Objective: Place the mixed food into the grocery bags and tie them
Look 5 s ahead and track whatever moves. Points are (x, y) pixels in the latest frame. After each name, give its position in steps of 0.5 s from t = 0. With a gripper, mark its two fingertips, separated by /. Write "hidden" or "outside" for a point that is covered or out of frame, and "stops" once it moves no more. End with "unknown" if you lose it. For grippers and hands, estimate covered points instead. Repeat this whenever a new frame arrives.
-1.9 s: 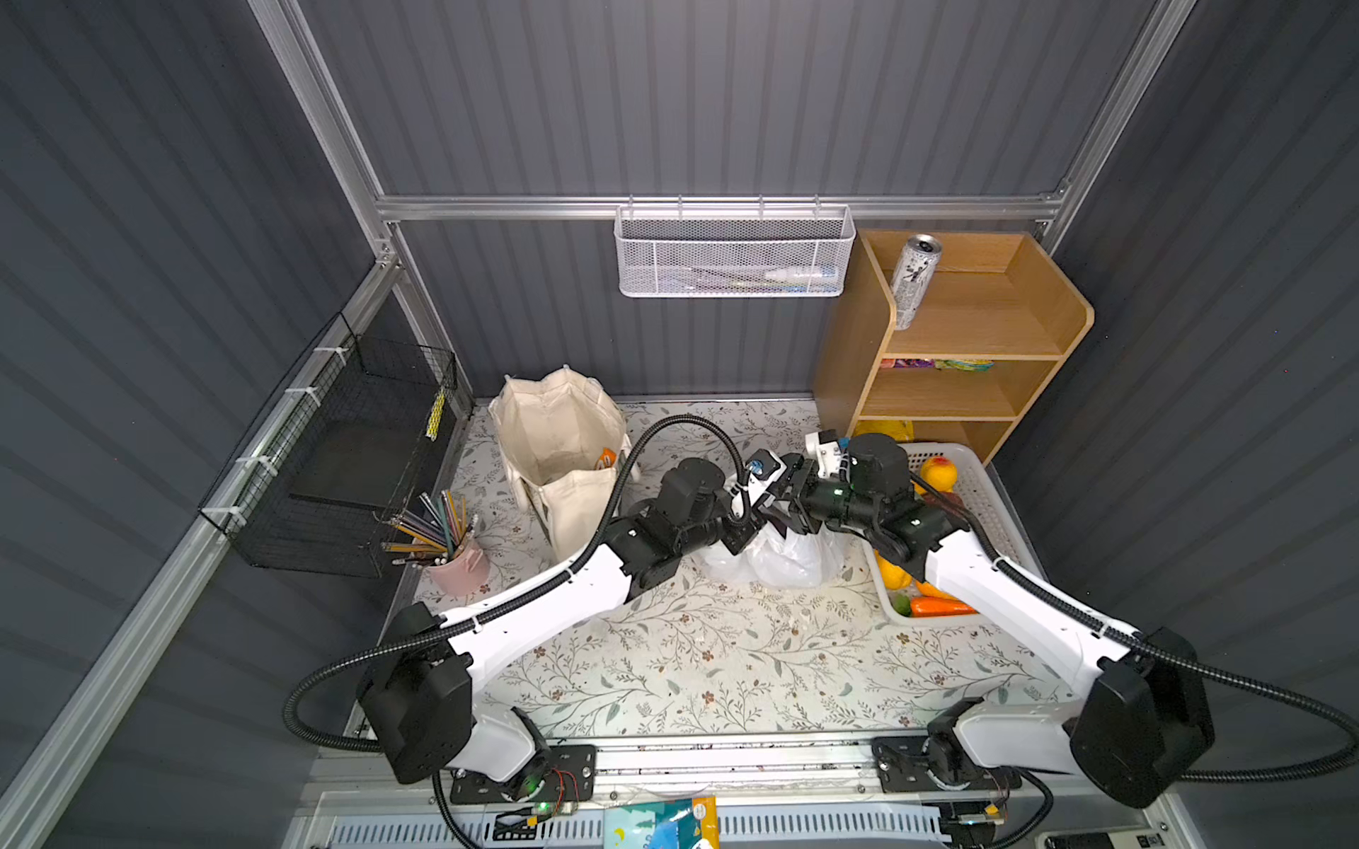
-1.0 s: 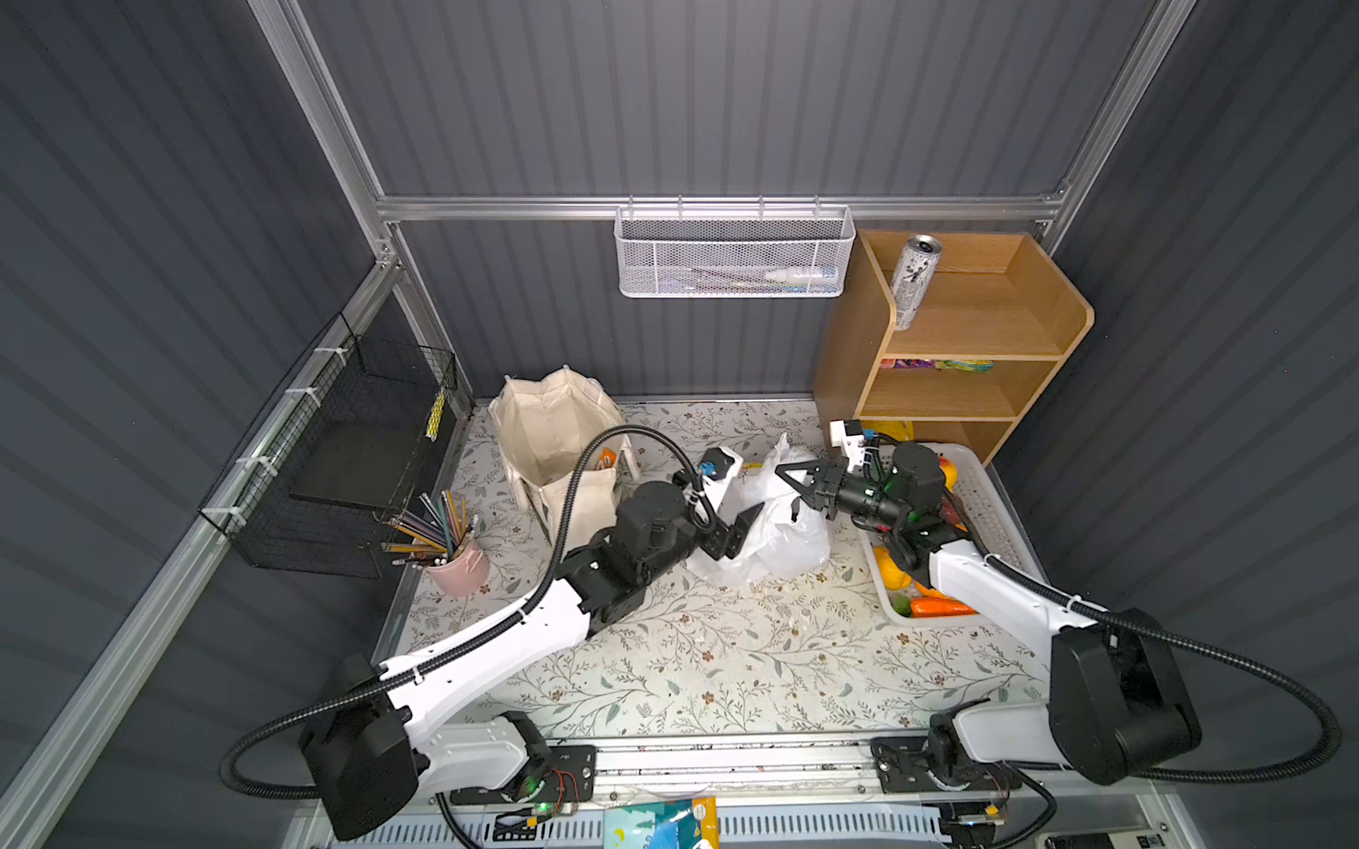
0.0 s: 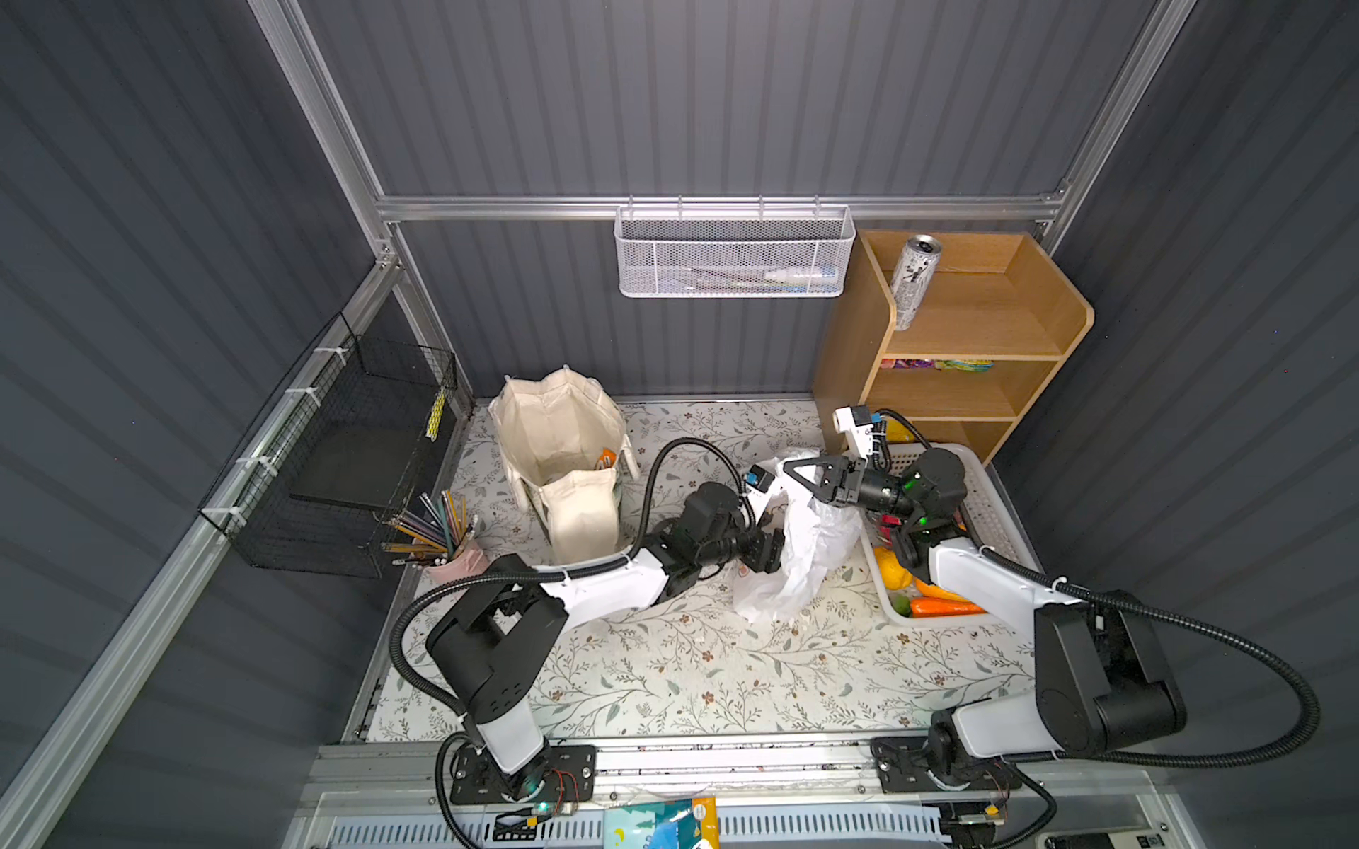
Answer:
robot's left gripper: (772, 517)/(801, 537) (702, 468)/(742, 484) (732, 456)/(763, 471) (753, 484)/(779, 494) (762, 461)/(789, 472) (771, 443)/(797, 458) (749, 449)/(782, 461) (738, 481)/(760, 486) (762, 474)/(780, 481) (773, 467)/(788, 476) (751, 475)/(768, 481)
robot's right gripper: (785, 471)/(785, 471) (785, 477)/(785, 477) (786, 484)/(786, 484) stops

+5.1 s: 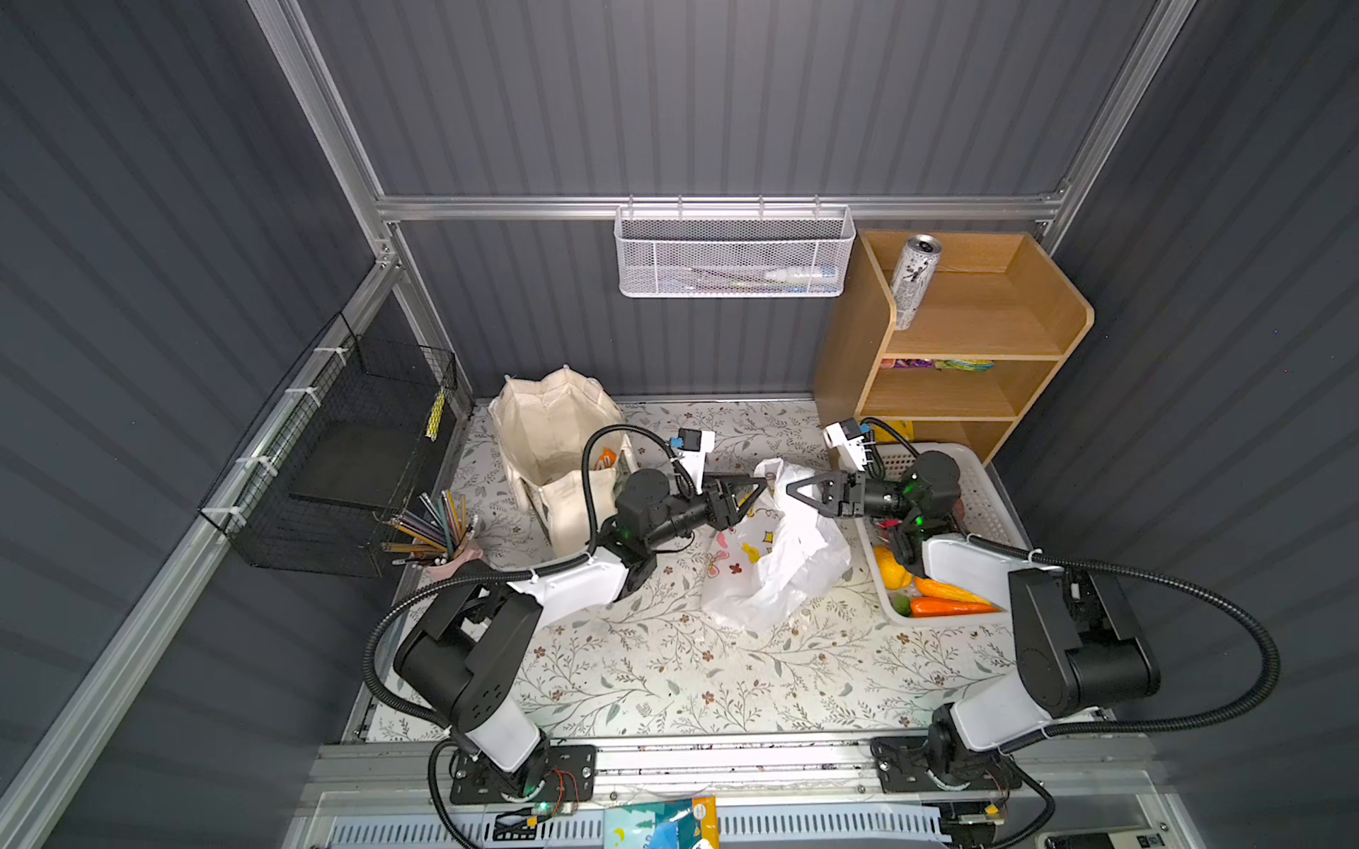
robot's left gripper: (751, 477)/(766, 483) (763, 483)/(782, 488) (784, 479)/(799, 486) (784, 484)/(804, 493) (755, 478)/(779, 487) (775, 515)/(798, 526) (778, 508)/(801, 519) (784, 513)/(808, 528) (805, 514)/(816, 521) (810, 508)/(811, 509) (805, 507)/(805, 508)
robot's right gripper: (788, 494)/(787, 494) (788, 498)/(788, 498) (790, 508)/(790, 508) (793, 506)/(790, 507) (792, 506)/(792, 506) (792, 505)/(792, 505) (792, 504)/(792, 504) (792, 504)/(792, 504) (793, 502)/(793, 502) (818, 493)/(815, 494) (825, 531)/(830, 533)

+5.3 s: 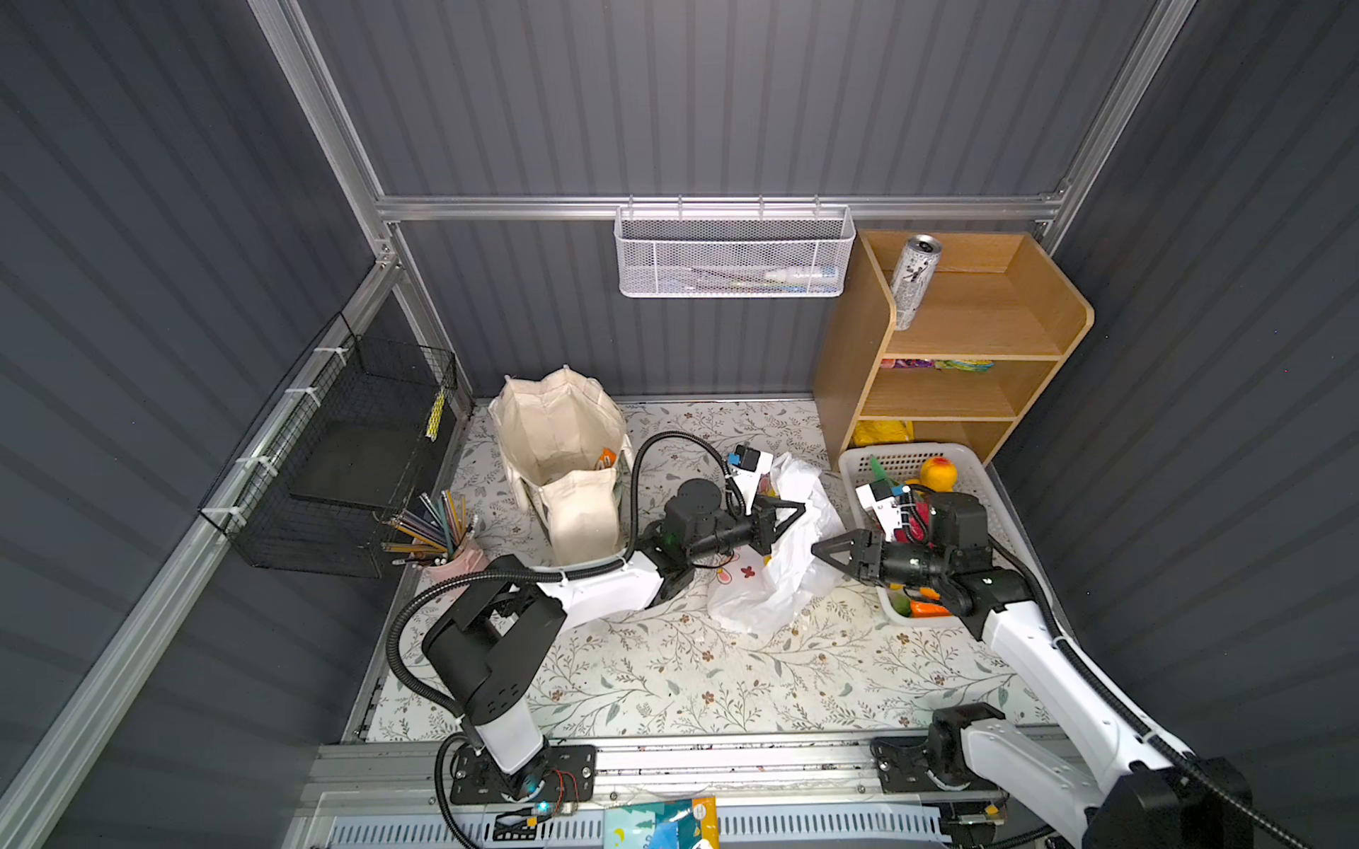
robot's left gripper: (805, 507)/(805, 508) (805, 508)/(805, 508) (801, 507)/(802, 507) (793, 499)/(793, 499) (793, 500)/(794, 500) (793, 506)/(794, 507) (791, 513)/(792, 513) (797, 520)/(805, 527) (774, 513)/(798, 534) (740, 490)/(772, 502) (767, 507)/(793, 517)
robot's right gripper: (813, 547)/(820, 551) (808, 537)/(815, 540) (812, 532)/(812, 532) (816, 552)/(816, 552) (823, 521)/(830, 524) (802, 504)/(810, 512) (785, 511)/(794, 523) (778, 498)/(786, 512) (782, 504)/(782, 504) (787, 509)/(787, 510) (791, 512)/(791, 512)

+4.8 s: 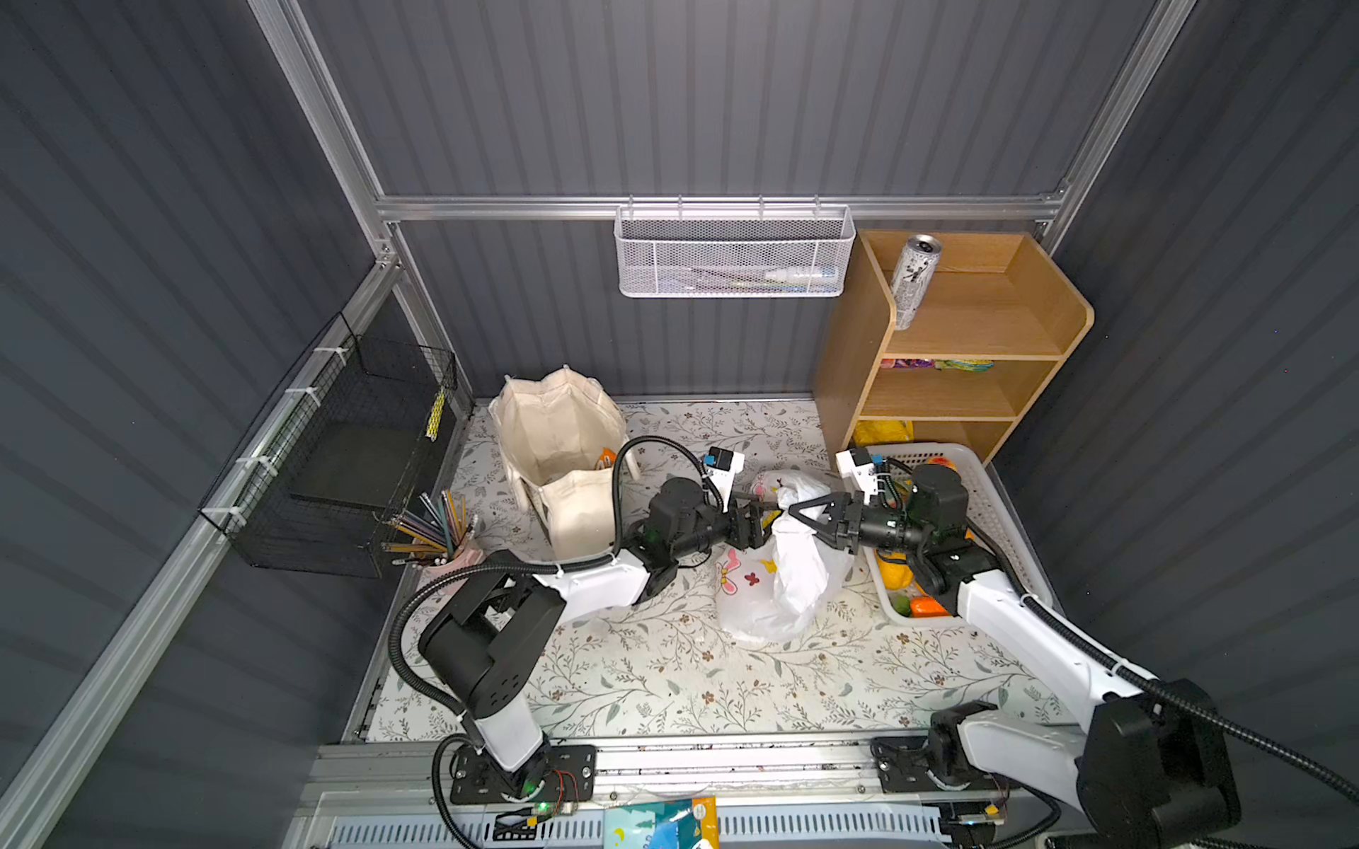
robot's left gripper: (760, 499)/(787, 510) (791, 512)/(817, 524) (798, 520)/(826, 533) (727, 493)/(764, 505) (756, 488)/(788, 511) (775, 497)/(803, 517) (760, 489)/(785, 503) (792, 493)/(803, 501) (788, 469)/(788, 469) (787, 432)/(787, 432) (778, 411)/(779, 412)
robot's right gripper: (790, 510)/(791, 514) (787, 508)/(786, 510) (782, 506)/(781, 507) (797, 499)/(796, 500) (804, 498)/(799, 498) (804, 498)/(799, 499) (803, 501)/(799, 502) (810, 503)/(806, 505) (829, 521)/(838, 525) (835, 489)/(847, 496) (826, 487)/(838, 492)

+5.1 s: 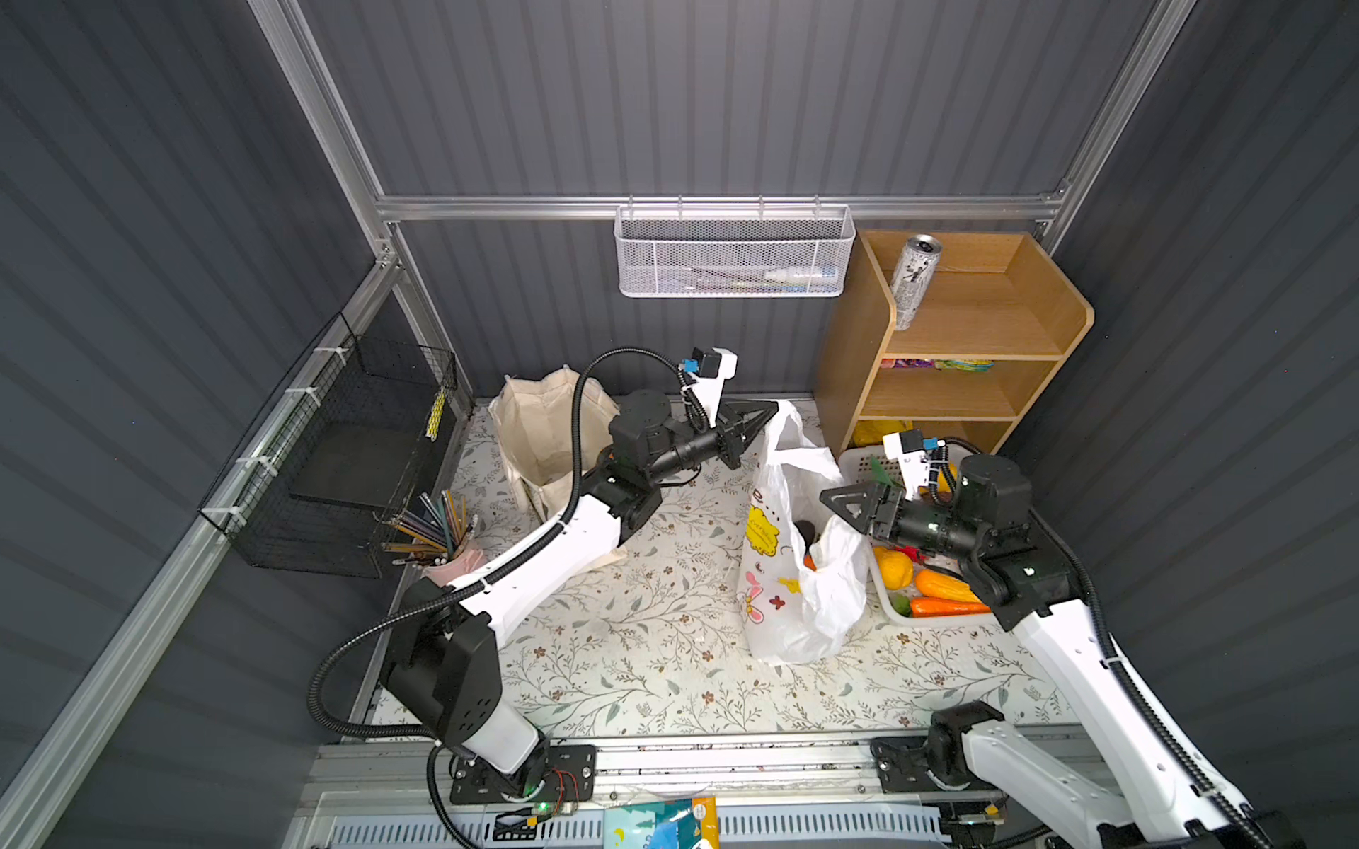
white plastic grocery bag: (801, 548) (775, 520) (775, 515) (780, 533) (782, 534) (784, 535) (784, 524) (773, 520) (764, 520) (771, 517) (789, 518)
robot's left gripper: (775, 405)/(776, 405) (759, 398)/(760, 399) (713, 400)/(732, 402) (701, 392)/(746, 418) (731, 424)/(764, 471) (740, 410)/(769, 457) (764, 409)/(765, 409) (730, 423)/(731, 423) (734, 430)/(735, 430) (737, 431)/(738, 432) (678, 420)/(730, 450)
robot's right gripper: (821, 495)/(834, 500) (813, 506)/(813, 506) (831, 436)/(832, 436) (829, 458)/(829, 458) (833, 457)/(833, 457) (829, 462)/(829, 462) (835, 447)/(836, 447) (844, 420)/(865, 420) (769, 439)/(790, 441) (741, 437)/(753, 439) (771, 383)/(771, 383)

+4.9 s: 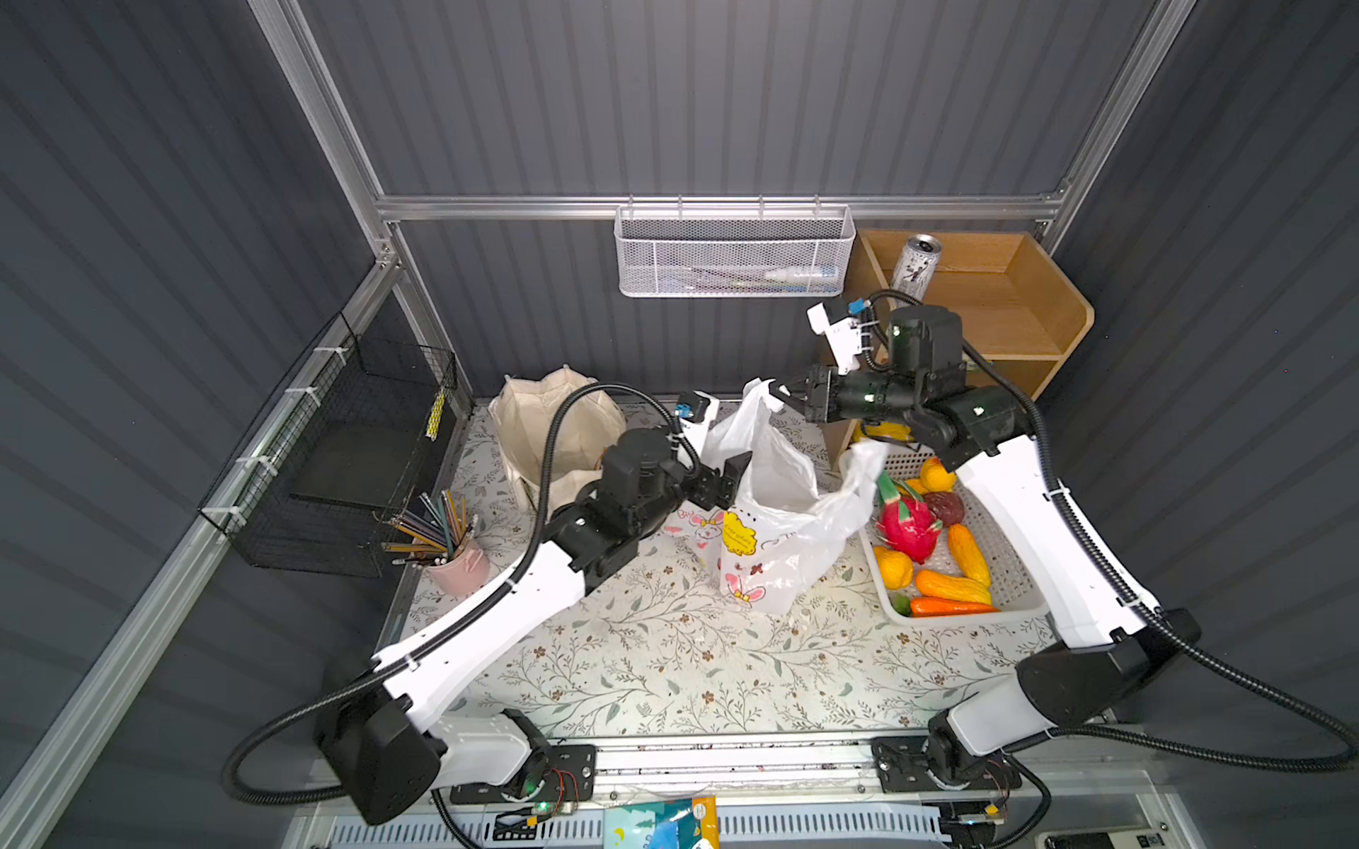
white plastic grocery bag: (779, 514) (828, 537) (801, 543) (788, 530) (775, 516) (777, 514) (779, 512) (764, 505) (749, 511) (756, 507) (762, 505)
robot's left gripper: (698, 429)/(747, 453) (719, 406)/(759, 453) (756, 403)/(785, 447) (767, 442)/(768, 442) (750, 433)/(751, 434) (755, 438)/(757, 439) (757, 434)/(763, 437) (726, 423)/(761, 459) (748, 426)/(769, 455) (747, 428)/(759, 443) (752, 438)/(753, 439)
robot's right gripper: (767, 389)/(767, 389) (774, 419)/(774, 419) (755, 425)/(755, 424) (752, 423)/(757, 409) (756, 410)/(771, 403) (728, 395)/(737, 391) (733, 382)/(733, 382) (737, 392)/(737, 391) (733, 410)/(733, 410) (738, 402)/(738, 402) (741, 401)/(741, 400)

